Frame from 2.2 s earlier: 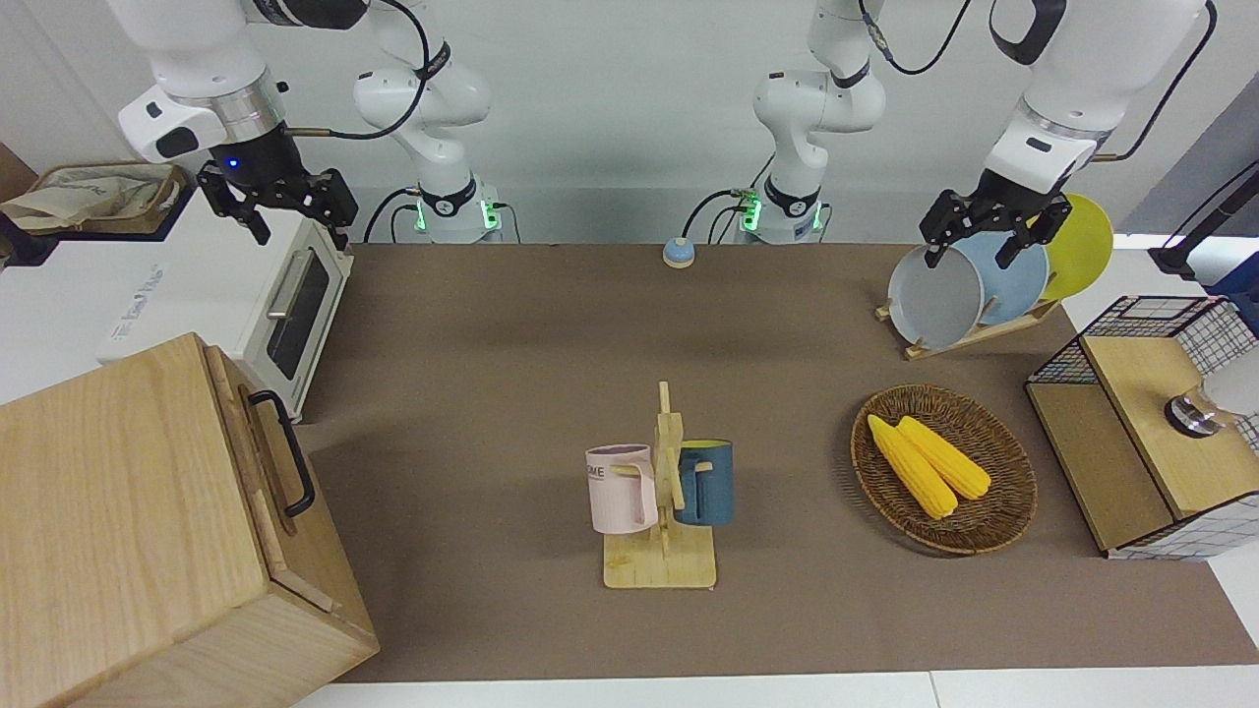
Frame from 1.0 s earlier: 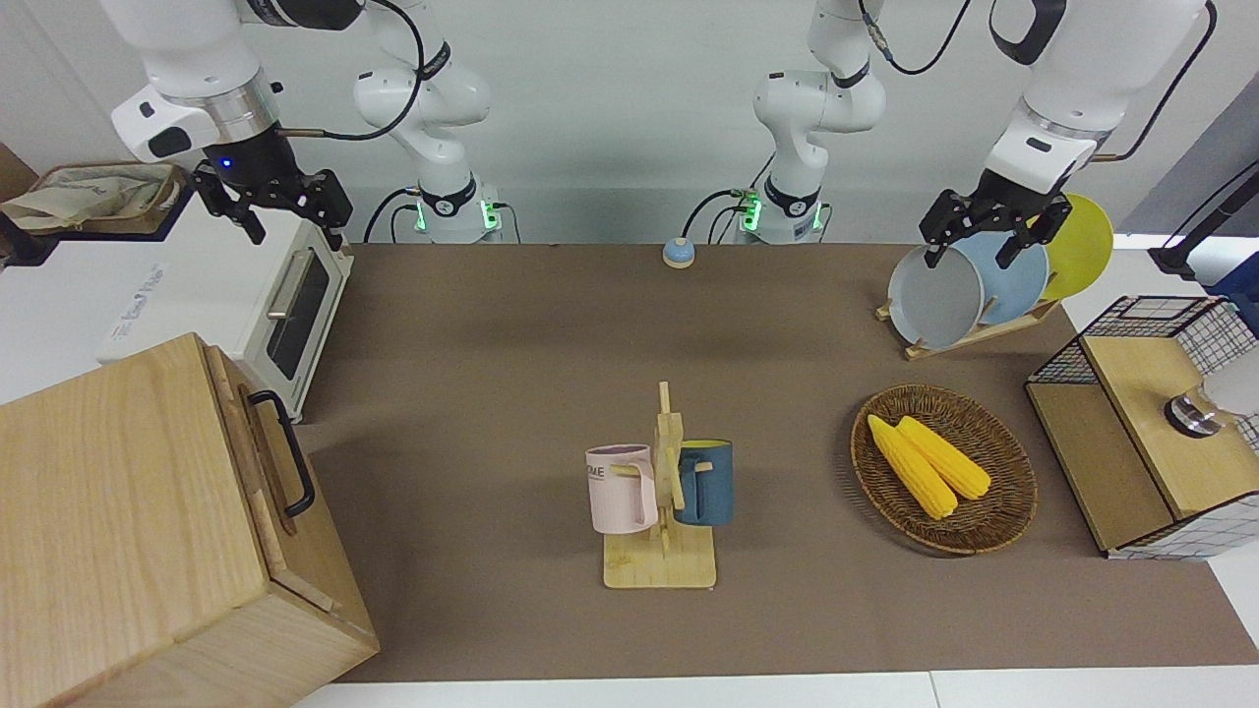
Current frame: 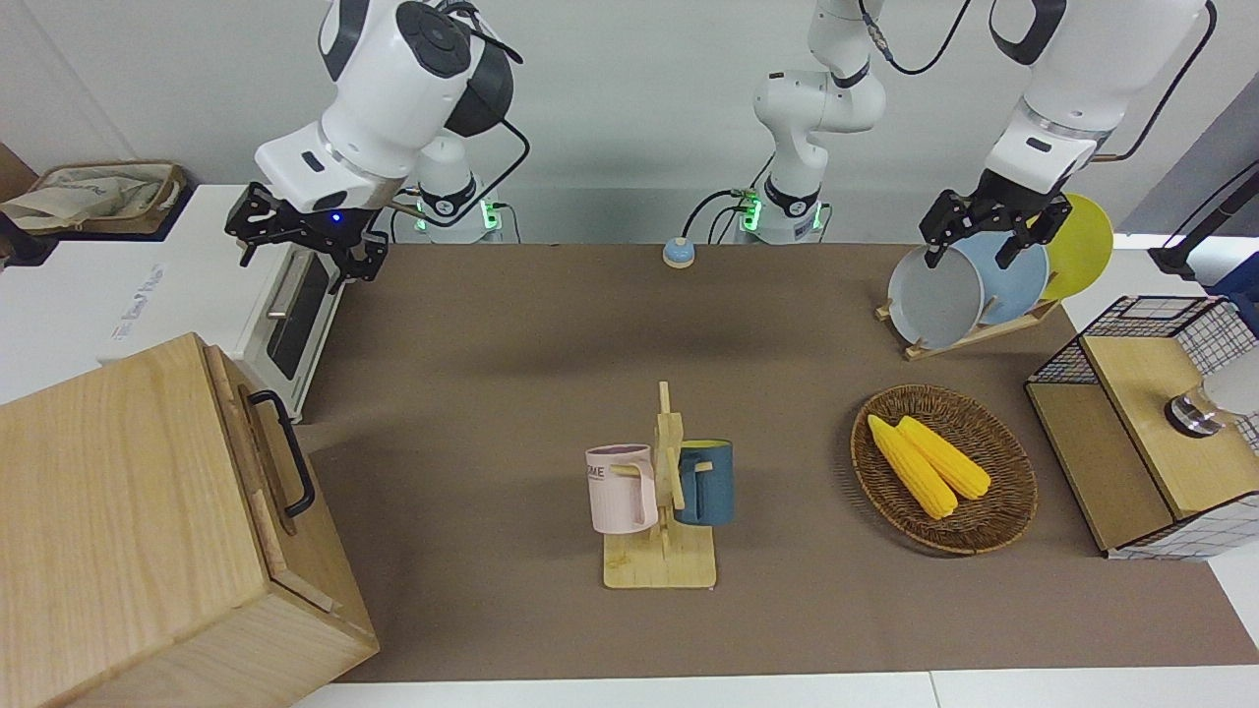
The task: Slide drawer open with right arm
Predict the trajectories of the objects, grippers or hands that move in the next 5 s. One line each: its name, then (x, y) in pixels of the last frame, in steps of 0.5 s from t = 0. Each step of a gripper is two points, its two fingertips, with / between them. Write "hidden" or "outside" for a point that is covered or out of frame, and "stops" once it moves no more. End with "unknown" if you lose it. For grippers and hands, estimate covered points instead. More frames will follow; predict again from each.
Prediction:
wooden drawer with black handle: (181, 515) (181, 515) (181, 515) (181, 515) (181, 515) (183, 515) (200, 508) (247, 488) (289, 470) (318, 456) (334, 449)
small green packet: hidden hidden hidden hidden hidden hidden hidden (243, 467) (290, 444) (322, 430) (342, 421)
left gripper: (242, 264)/(330, 289) (245, 353)/(317, 383) (256, 401)/(319, 431) (264, 425)/(307, 451) (268, 445)/(297, 467) (269, 454)/(290, 467) (292, 450)/(302, 459) (348, 425)/(358, 433) (398, 401)/(407, 411) (430, 389)/(438, 399) (448, 380)/(458, 390)

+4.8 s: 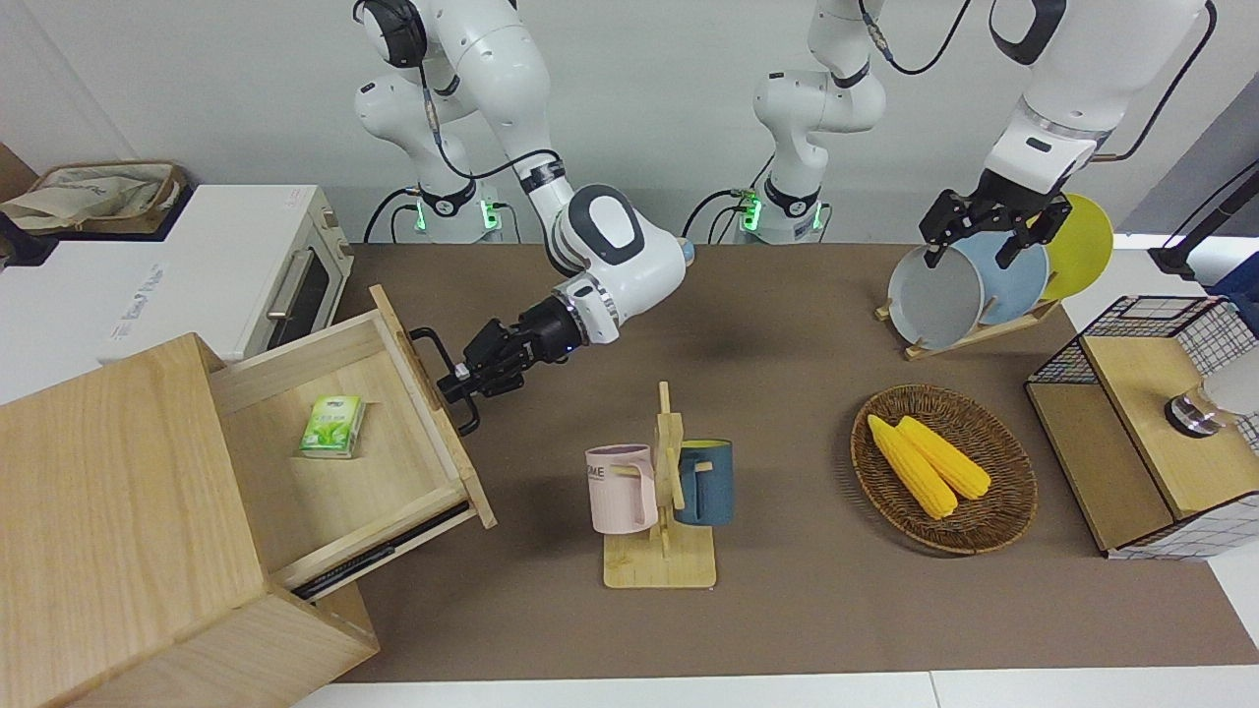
wooden drawer with black handle: (327, 452) (346, 444) (372, 433) stops
small green packet: (333, 425) (356, 416) (388, 403) stops
left gripper: (439, 384)/(449, 393) (462, 375)/(472, 385) (492, 364)/(500, 374) (493, 364)/(501, 375) (501, 360)/(513, 383) (518, 346)/(536, 383) (524, 327)/(558, 362) (516, 304)/(567, 335) (481, 272)/(549, 297) (423, 255)/(497, 275) (356, 244)/(431, 259)

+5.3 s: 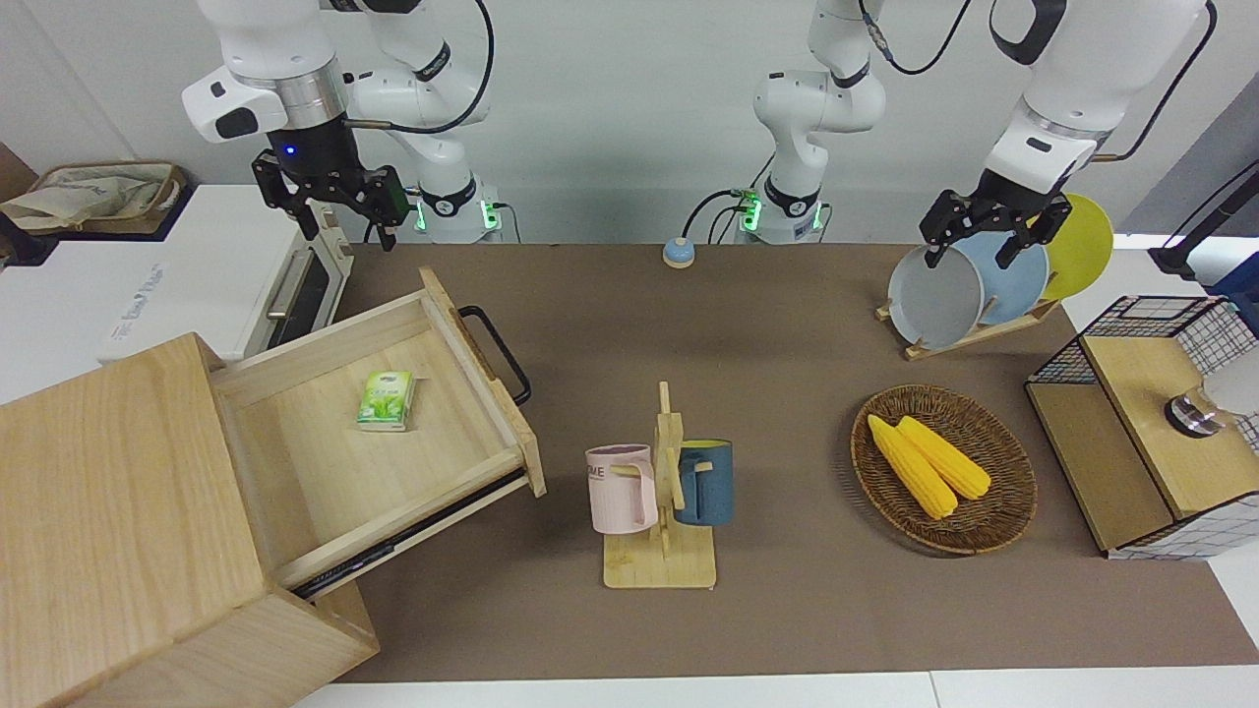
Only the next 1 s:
left gripper: (311, 236)/(388, 248) (301, 252)/(379, 260) (291, 267)/(370, 271)

